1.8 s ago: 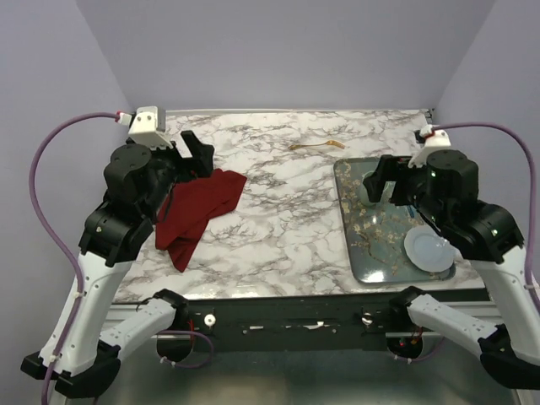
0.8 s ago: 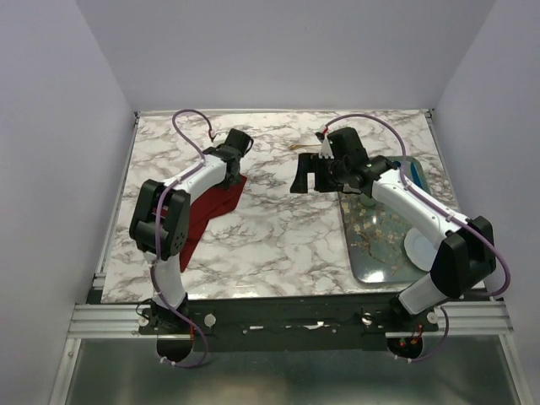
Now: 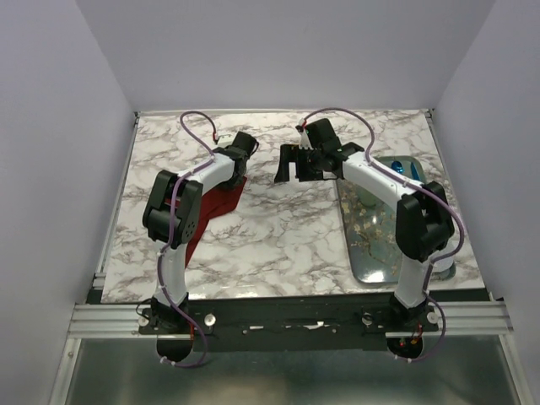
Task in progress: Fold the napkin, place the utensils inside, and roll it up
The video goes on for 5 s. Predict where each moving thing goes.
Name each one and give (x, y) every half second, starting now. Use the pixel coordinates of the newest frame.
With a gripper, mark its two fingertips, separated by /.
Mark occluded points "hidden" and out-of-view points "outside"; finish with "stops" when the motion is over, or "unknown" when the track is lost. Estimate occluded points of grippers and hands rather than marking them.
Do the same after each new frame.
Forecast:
dark red cloth napkin: (194, 210) (189, 216) (186, 219) (190, 223) (195, 226) (200, 226) (209, 219) (229, 172) (222, 194) (220, 208) (245, 172)
robot's left gripper: (218, 187)/(228, 185) (215, 200)/(215, 200) (219, 198)/(219, 198) (211, 200)/(221, 196) (222, 209)/(240, 204) (229, 218)/(249, 214) (225, 205)/(225, 205) (157, 123)/(157, 123) (75, 114)/(75, 114) (151, 144)/(151, 144) (138, 146)/(138, 146)
robot's right gripper: (276, 181)/(298, 180) (253, 173)/(269, 173) (226, 188)/(239, 188) (233, 200)/(233, 200) (247, 203)/(247, 203) (253, 208)/(253, 208) (259, 203)/(259, 203) (291, 143)/(291, 143) (342, 169)/(342, 169) (341, 198)/(341, 198) (351, 202)/(351, 202)

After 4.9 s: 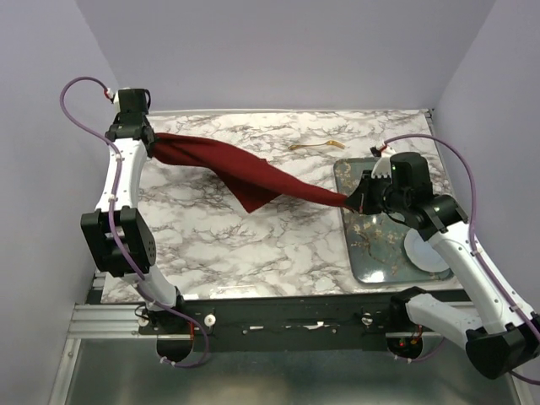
dark red cloth napkin: (245, 172) (245, 175) (250, 182) (253, 189) (249, 187) (249, 187) (249, 187) (251, 184) (255, 182) stops
robot's left gripper: (141, 145)/(141, 145) (121, 128)/(121, 128) (150, 153)/(176, 145) (208, 209)/(223, 205) (214, 230)/(228, 227) (214, 229)/(228, 225) (217, 222)/(221, 220) (210, 205)/(210, 205) (199, 194)/(216, 188) (229, 223)/(245, 219) (231, 228)/(247, 224)
robot's right gripper: (347, 201)/(347, 201) (362, 173)/(362, 173) (337, 184)/(337, 184) (333, 176)/(333, 176) (333, 176)/(333, 176) (332, 177)/(332, 177) (331, 180)/(331, 180) (329, 174)/(329, 174) (328, 153)/(328, 153) (328, 161)/(328, 161) (328, 165)/(328, 165)

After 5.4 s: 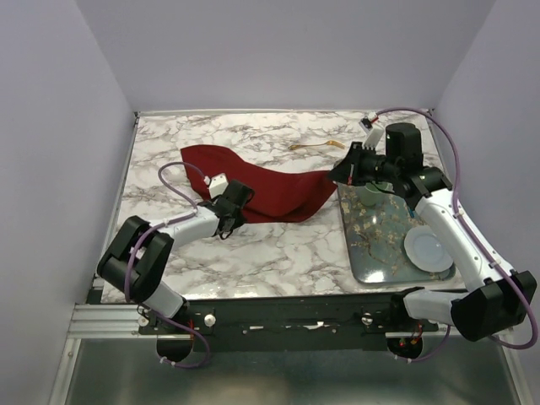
dark red cloth napkin: (256, 186) (260, 180) (246, 156) (207, 222) (213, 218) (210, 201) (208, 194) (208, 194) (211, 199) (216, 208) (217, 210)
robot's left gripper: (234, 221)/(235, 221) (210, 157)/(210, 157) (123, 111)/(123, 111) (62, 137)/(62, 137) (167, 147)/(171, 146) (155, 137)/(179, 128) (199, 194)/(218, 188) (165, 199)/(187, 184) (128, 240)/(141, 215) (123, 260)/(133, 238) (121, 264)/(129, 250)
robot's right gripper: (328, 175)/(328, 175) (321, 148)/(321, 148) (338, 133)/(338, 133) (355, 196)/(355, 196) (296, 148)/(306, 154) (302, 155)/(324, 155) (253, 235)/(257, 234) (256, 247)/(258, 246) (277, 261)/(278, 260) (267, 250)/(270, 249) (272, 238)/(274, 238)

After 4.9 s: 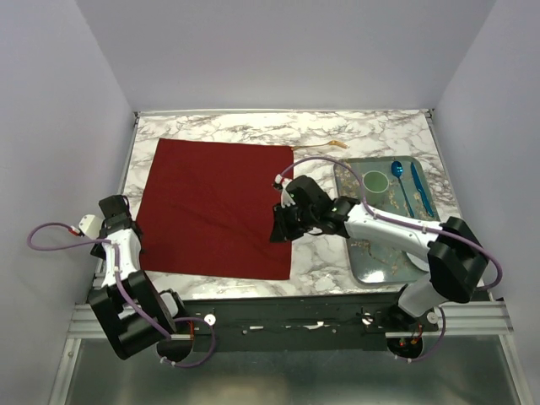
dark red cloth napkin: (217, 210) (217, 210) (218, 210) (220, 210) (223, 210) (234, 202) (242, 199) (246, 198) stops
robot's left gripper: (121, 263)/(129, 248) (121, 273)/(127, 258) (124, 264)/(125, 258) (124, 258)/(124, 258) (125, 220)/(125, 220) (190, 168)/(190, 168) (249, 148)/(249, 148) (270, 151)/(270, 151) (273, 154)/(273, 154) (277, 152)/(277, 152) (279, 155)/(279, 155)
robot's right gripper: (271, 240)/(273, 239) (273, 236)/(276, 235) (274, 236)/(276, 235) (274, 256)/(274, 256) (272, 272)/(272, 272) (299, 221)/(299, 221) (319, 211)/(319, 211) (319, 222)/(319, 222) (315, 228)/(315, 228) stops

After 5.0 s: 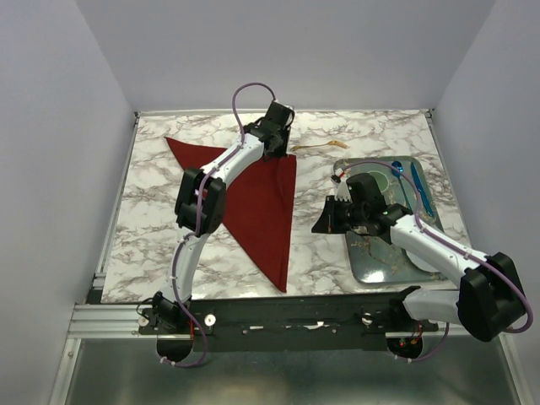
robot's left gripper: (279, 155)/(279, 155) (282, 155)/(282, 155) (281, 155)/(289, 155) (273, 152)/(290, 152) (289, 166)/(297, 166) (286, 161)/(295, 161) (286, 163)/(294, 163) (288, 163)/(291, 163) (290, 160)/(290, 160) (291, 157)/(291, 157) (291, 154)/(293, 154)
robot's right gripper: (313, 229)/(314, 229) (313, 230)/(313, 230) (313, 231)/(313, 231) (309, 241)/(309, 241) (307, 228)/(308, 228) (309, 229)/(309, 229) stops

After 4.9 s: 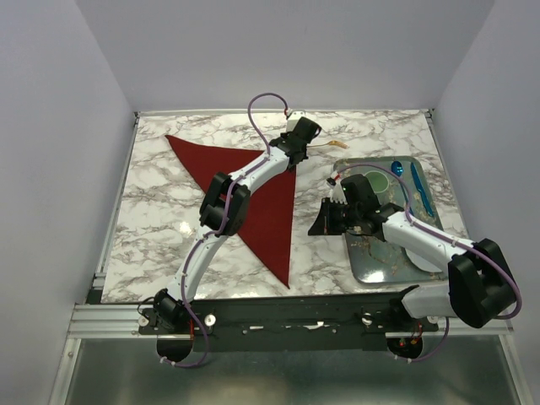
robot's left gripper: (292, 154)/(292, 154) (272, 155)/(288, 155) (199, 150)/(199, 149) (190, 150)/(190, 150) (182, 146)/(182, 146) (171, 145)/(172, 144) (171, 143)/(173, 141) (204, 164)/(206, 162) (203, 169)/(205, 166) (197, 163)/(199, 160) (174, 148)/(176, 145)
robot's right gripper: (309, 232)/(309, 232) (304, 237)/(305, 237) (264, 256)/(264, 256) (272, 269)/(272, 269) (277, 274)/(277, 274) (278, 276)/(278, 276) (276, 269)/(276, 269) (283, 277)/(283, 277) (288, 282)/(288, 282) (291, 285)/(291, 285) (288, 280)/(288, 280)

